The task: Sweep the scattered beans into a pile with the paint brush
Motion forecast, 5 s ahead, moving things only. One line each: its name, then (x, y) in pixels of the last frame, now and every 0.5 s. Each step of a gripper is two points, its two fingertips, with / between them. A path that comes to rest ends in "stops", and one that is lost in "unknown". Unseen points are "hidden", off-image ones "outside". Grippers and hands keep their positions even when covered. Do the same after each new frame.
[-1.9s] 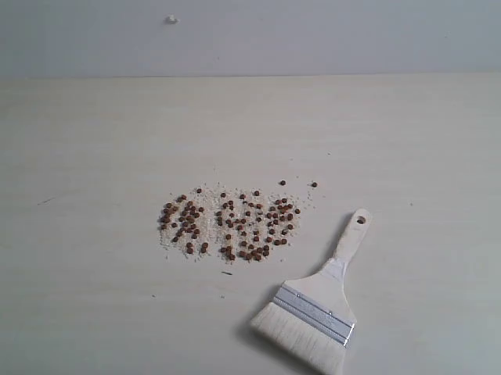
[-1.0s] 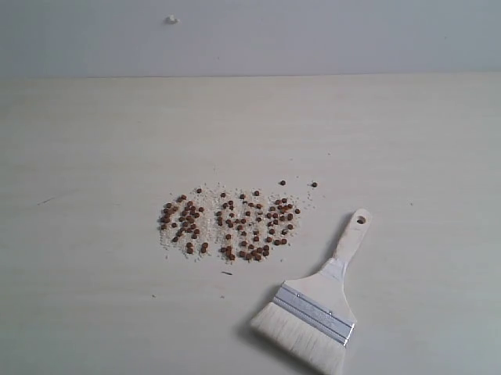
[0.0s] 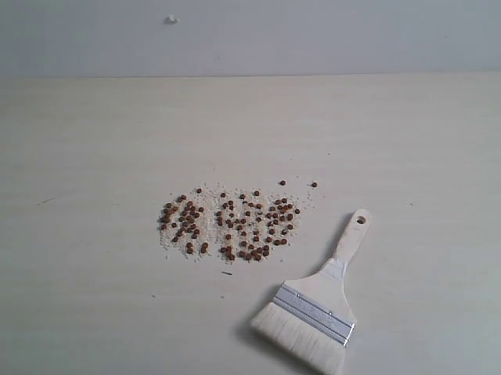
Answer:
robot's right gripper: outside outside outside (488, 58)/(488, 58) (465, 152)/(465, 152) (370, 161)/(370, 161) (375, 166)/(383, 168) (339, 160)/(346, 165) (338, 160)/(345, 165) (331, 126)/(337, 132) (341, 221)/(341, 221)

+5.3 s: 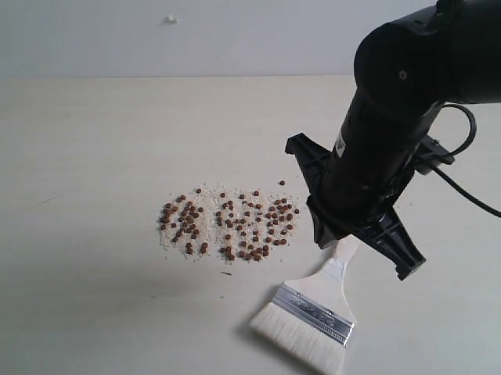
robot's right gripper: (323, 240)/(323, 240) (328, 238)/(328, 238) (318, 227)/(342, 239) (318, 228)/(345, 245) (318, 250)/(364, 274) (311, 253)/(355, 276) (307, 257)/(349, 280) (308, 262)/(350, 285) (302, 258)/(344, 280) stops

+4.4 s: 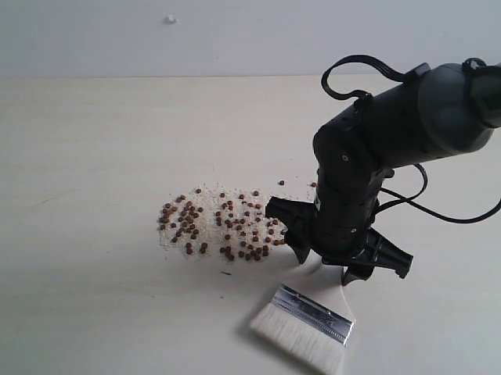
white paint brush: (316, 301) (314, 302) (312, 303) (310, 305) (305, 307) (301, 297) (300, 294) (298, 291) (298, 291) (298, 291) (313, 278)
robot's right gripper: (301, 259)/(344, 280) (303, 260)/(346, 281) (306, 269)/(349, 289) (310, 277)/(339, 290) (305, 271)/(333, 287) (301, 255)/(330, 272) (297, 250)/(324, 267) (301, 249)/(328, 266) (301, 249)/(329, 266) (301, 249)/(329, 266) (304, 237)/(334, 246)

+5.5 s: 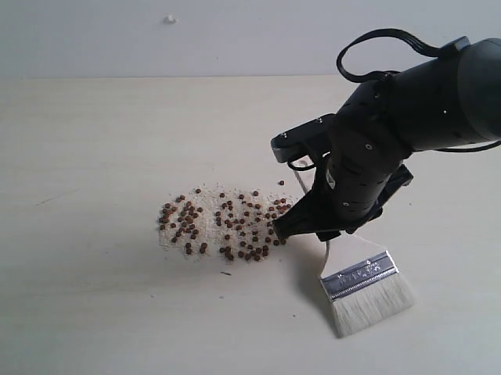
white paint brush: (353, 262) (361, 263) (362, 262) (367, 246) (372, 229) (370, 218) (374, 187) (364, 177) (345, 183) (326, 190) (313, 176)
robot's left gripper: outside outside outside outside outside outside outside outside outside outside (86, 90)/(98, 104)
robot's right gripper: (316, 234)/(342, 223) (324, 237)/(349, 224) (324, 236)/(350, 223) (324, 212)/(350, 198) (343, 226)/(367, 209) (340, 199)/(365, 181) (345, 169)/(373, 151) (354, 165)/(382, 144) (310, 173)/(335, 150) (305, 171)/(330, 148) (302, 160)/(327, 139)

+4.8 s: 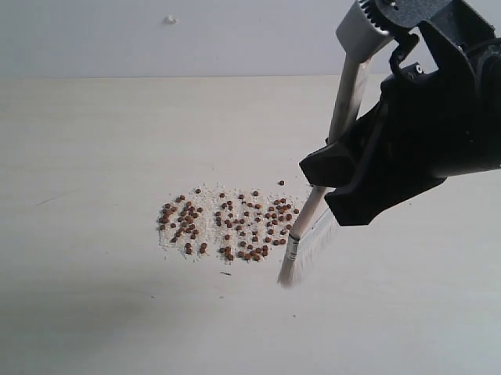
white paint brush: (322, 188) (302, 162) (291, 151) (287, 149) (283, 154) (280, 156) (280, 151) (280, 152) (280, 157) (280, 163) (279, 164)
robot's left gripper: outside (111, 57)/(124, 87) (177, 31)/(197, 67) (239, 22)/(264, 51) (260, 32)/(282, 65) (266, 26)/(289, 57) (279, 23)/(309, 56) (283, 45)/(312, 75) (289, 47)/(318, 75) (305, 46)/(336, 77) (308, 54)/(332, 77)
robot's right gripper: (303, 166)/(329, 144) (284, 142)/(311, 124) (271, 126)/(299, 113) (269, 119)/(298, 108) (264, 136)/(292, 126) (262, 131)/(290, 122) (262, 126)/(291, 118) (262, 127)/(291, 119) (260, 141)/(288, 133) (260, 140)/(288, 131) (261, 144)/(288, 135)

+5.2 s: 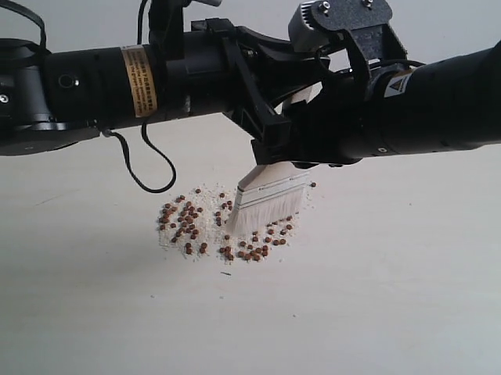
white paint brush: (278, 160) (276, 154) (267, 142) (186, 116) (53, 184) (0, 211) (1, 198) (29, 190) (52, 175) (90, 176) (132, 174)
robot's left gripper: (319, 56)/(329, 66) (323, 52)/(332, 60) (315, 44)/(323, 51) outside (13, 57)/(23, 58) outside outside outside outside (65, 90)/(77, 90) (110, 71)/(122, 72)
robot's right gripper: (260, 140)/(288, 131) (260, 135)/(288, 128) (264, 130)/(307, 115) (435, 114)/(449, 109) outside stops

